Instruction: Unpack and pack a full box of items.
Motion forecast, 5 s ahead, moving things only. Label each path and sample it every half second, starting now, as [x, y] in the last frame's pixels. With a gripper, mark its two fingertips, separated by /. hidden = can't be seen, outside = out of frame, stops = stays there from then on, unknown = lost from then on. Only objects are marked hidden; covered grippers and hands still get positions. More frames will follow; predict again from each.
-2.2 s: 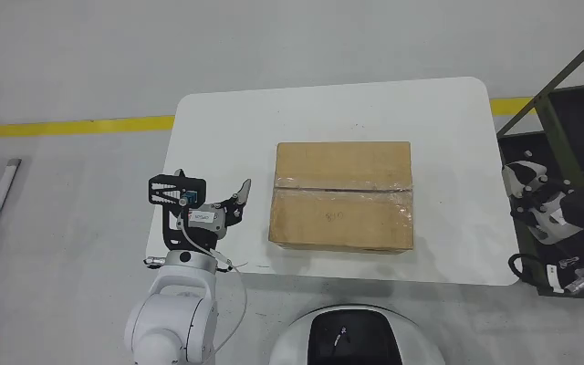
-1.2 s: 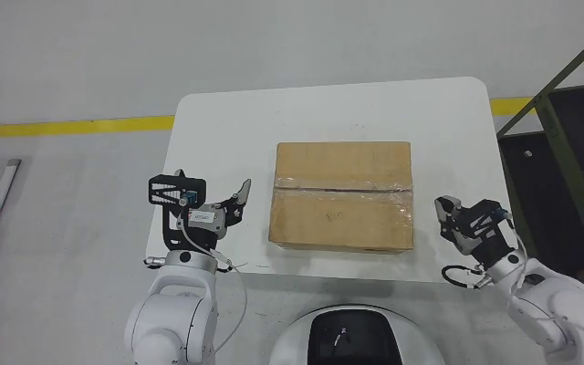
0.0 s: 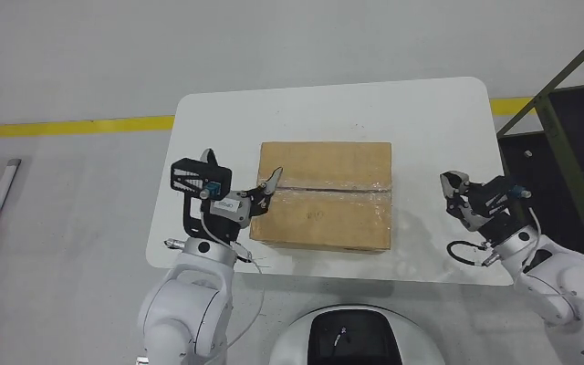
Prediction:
clear tape strip: [324, 186] [324, 186] [324, 186] [324, 186] [324, 186] [324, 186] [307, 182] [250, 174] [206, 174] [201, 179] [203, 177]
robot's left gripper: [208, 153]/[286, 172] [272, 145]/[345, 183] [309, 149]/[377, 198] [363, 174]/[408, 233] [354, 173]/[389, 222] [361, 180]/[375, 206] [355, 180]/[355, 181] [231, 142]/[232, 142] [152, 167]/[152, 167] [119, 179]/[150, 178] [81, 189]/[150, 168]
robot's right gripper: [441, 174]/[442, 174] [465, 168]/[466, 167] [471, 173]/[471, 173] [485, 177]/[485, 177] [489, 179]/[490, 178] [484, 179]/[485, 179] [479, 181]/[479, 181] [463, 179]/[463, 179] [452, 178]/[453, 178] [449, 180]/[449, 179] [442, 174]/[443, 174]

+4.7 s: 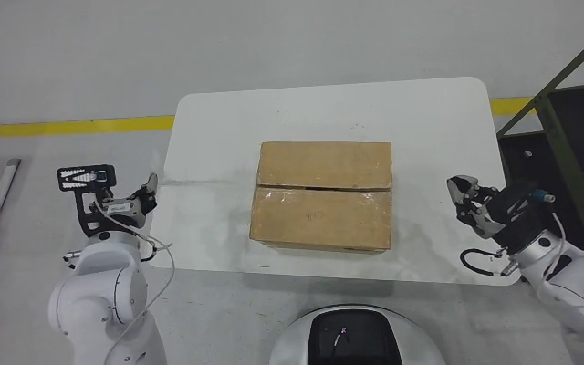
cardboard box: [322, 195] [322, 195] [322, 195] [322, 195] [322, 195] [322, 195] [322, 194] [322, 188] [322, 183] stops
clear tape strip: [203, 182] [203, 174] [203, 171] [214, 195] [258, 243] hidden hidden hidden hidden hidden hidden
robot's left gripper: [100, 183]/[160, 177] [90, 185]/[158, 166] [81, 165]/[157, 152] [71, 143]/[156, 137] [175, 122]/[253, 150] [305, 153]/[347, 207] [314, 144]/[333, 201] [303, 119]/[318, 175] [310, 68]/[319, 131] [332, 56]/[332, 118] [331, 54]/[344, 115]
robot's right gripper: [448, 179]/[448, 178] [423, 173]/[424, 173] [372, 206]/[372, 206] [371, 201]/[372, 200] [419, 171]/[419, 170] [465, 174]/[465, 174] [464, 178]/[465, 178] [467, 176]/[467, 175] [467, 172]/[468, 172] [475, 176]/[476, 176] [477, 174]/[478, 173]

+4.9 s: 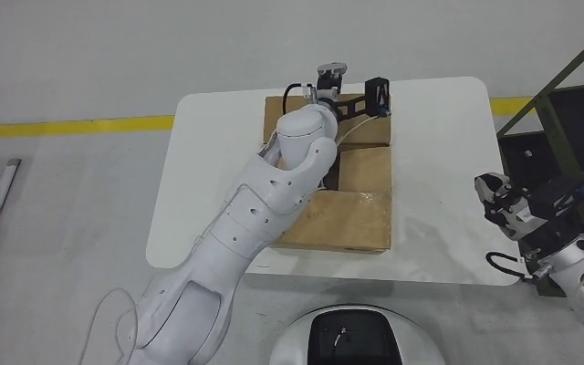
cardboard box: [322, 179] [322, 177] [322, 177] [322, 177] [322, 177] [322, 177] [322, 178] [323, 179] [323, 180] [318, 164] [317, 161]
green-handled adjustable wrench: hidden hidden hidden [314, 208] [314, 208] [314, 208] [314, 208] [314, 209] [314, 210] [315, 199] [315, 196]
robot's left gripper: [334, 60]/[339, 120] [291, 74]/[335, 134] [263, 136]/[321, 188] [263, 136]/[321, 188] [219, 116]/[281, 159] [218, 116]/[280, 158] [218, 116]/[279, 158] [218, 116]/[280, 158] [218, 116]/[280, 158] [209, 102]/[275, 142] [256, 116]/[306, 165]
robot's right gripper: [476, 177]/[476, 177] [461, 180]/[461, 180] [447, 199]/[447, 199] [417, 196]/[418, 196] [396, 175]/[396, 174] [394, 181]/[394, 181] [382, 197]/[389, 185] [372, 209]/[375, 198] [361, 240]/[362, 232] [368, 202]/[368, 201] [373, 203]/[373, 200]

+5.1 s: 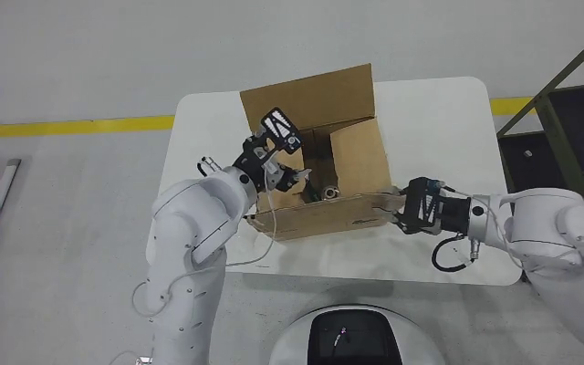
cardboard box: [317, 161] [317, 161] [318, 164] [320, 176] [312, 177] [308, 178] [308, 178] [307, 177] [305, 177] [302, 176] [299, 175]
plastic water bottle: hidden hidden hidden hidden [287, 197] [287, 197] [287, 197] [284, 195] [280, 191] stops
green-handled adjustable wrench: [315, 196] [315, 196] [315, 196] [314, 196] [309, 198] [307, 198] [307, 198] [305, 197] [303, 195] stops
round metal flange: [331, 194] [331, 194] [331, 194] [330, 195] [324, 198] [322, 199] [322, 200] [321, 199] [318, 198] stops
robot's left gripper: [265, 123]/[311, 175] [289, 140]/[324, 202] [282, 143]/[316, 209] [255, 133]/[295, 193] [255, 133]/[296, 193] [260, 141]/[299, 199] [269, 151]/[300, 202] [263, 150]/[289, 195] [272, 164]/[273, 164] [216, 121]/[255, 161] [153, 110]/[208, 154]
robot's right gripper: [372, 210]/[376, 193] [414, 161]/[416, 157] [376, 207]/[376, 206] [375, 217]/[375, 216] [397, 197]/[397, 196] [386, 207]/[386, 207] [393, 204]/[393, 204] [393, 190]/[394, 190] [359, 195]/[359, 194] [356, 189]/[356, 189] [357, 190]/[357, 190]

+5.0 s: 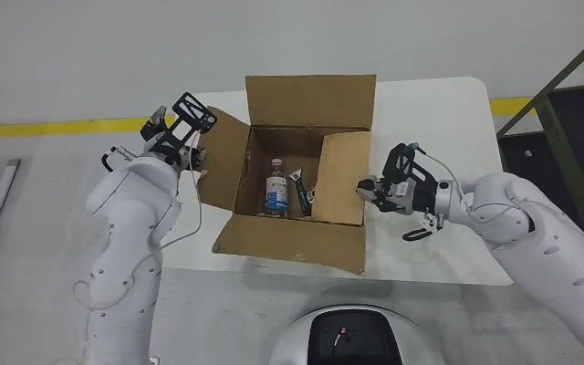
robot's left gripper: [153, 110]/[208, 154] [163, 135]/[208, 176] [175, 90]/[235, 140] [296, 156]/[343, 194] [304, 178]/[348, 206] [293, 186]/[331, 181] [316, 198]/[343, 184] [345, 181]/[373, 177] [386, 204]/[422, 219] [384, 212]/[424, 231] [343, 184]/[386, 205]
robot's right gripper: [357, 190]/[357, 190] [357, 194]/[357, 193] [386, 170]/[386, 169] [420, 181]/[421, 181] [397, 200]/[397, 200] [375, 208]/[375, 208] [369, 208]/[370, 208] [379, 196]/[392, 182] [443, 150]/[451, 146] [407, 166]/[415, 160] [411, 168]/[411, 168]

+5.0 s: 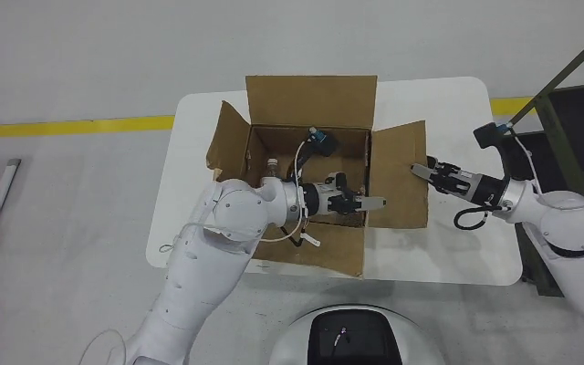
cardboard box: [308, 175] [329, 176] stops
plastic water bottle: [271, 188] [296, 187] [293, 187] [296, 188] [296, 188] [294, 189] [292, 190] [294, 185] [302, 170] [280, 160] [236, 154]
robot's left gripper: [343, 184]/[386, 205] [312, 167]/[360, 190] [311, 168]/[359, 193] [286, 163]/[331, 194] [285, 163]/[330, 194] [277, 171]/[322, 198] [272, 175]/[315, 200] [276, 182]/[310, 201] [289, 172]/[313, 184] [289, 137]/[318, 152] [233, 80]/[270, 98]
robot's right gripper: [411, 168]/[411, 168] [436, 168]/[437, 167] [454, 160]/[480, 134] [467, 138]/[468, 137] [414, 169]/[414, 169] [415, 171]/[415, 171] [416, 173]/[417, 173] [416, 174]/[416, 174] [428, 161]/[436, 152] [450, 154]/[460, 141] [428, 157]/[429, 157]

